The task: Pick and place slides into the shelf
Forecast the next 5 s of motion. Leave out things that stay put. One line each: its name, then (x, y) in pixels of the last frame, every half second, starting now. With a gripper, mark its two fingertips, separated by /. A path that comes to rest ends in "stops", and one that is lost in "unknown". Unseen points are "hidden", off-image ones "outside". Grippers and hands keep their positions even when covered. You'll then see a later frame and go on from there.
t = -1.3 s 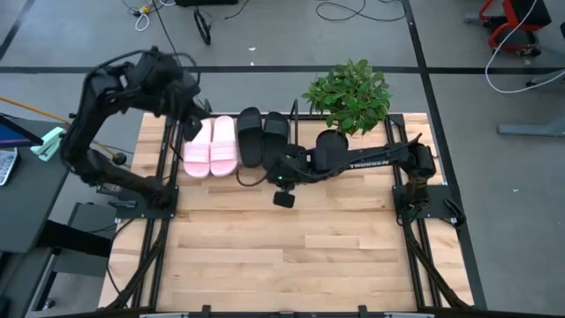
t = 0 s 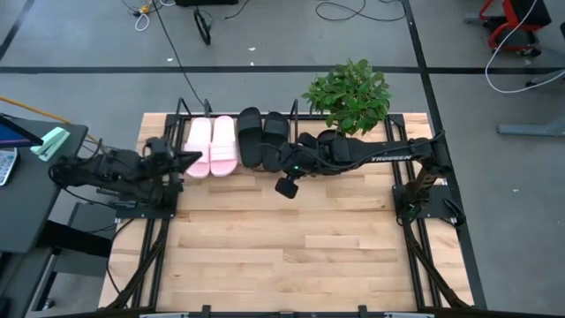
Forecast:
robot's left gripper: (203, 154)/(204, 154) (193, 152)/(193, 152) (211, 171)/(211, 171) (218, 176)/(218, 176) (220, 178)/(220, 178) stops
robot's right gripper: (281, 166)/(281, 166) (281, 160)/(281, 160) (282, 161)/(282, 161) (281, 163)/(281, 163) (286, 164)/(286, 164) (297, 187)/(297, 187) (335, 179)/(335, 179) (347, 189)/(347, 189) stops

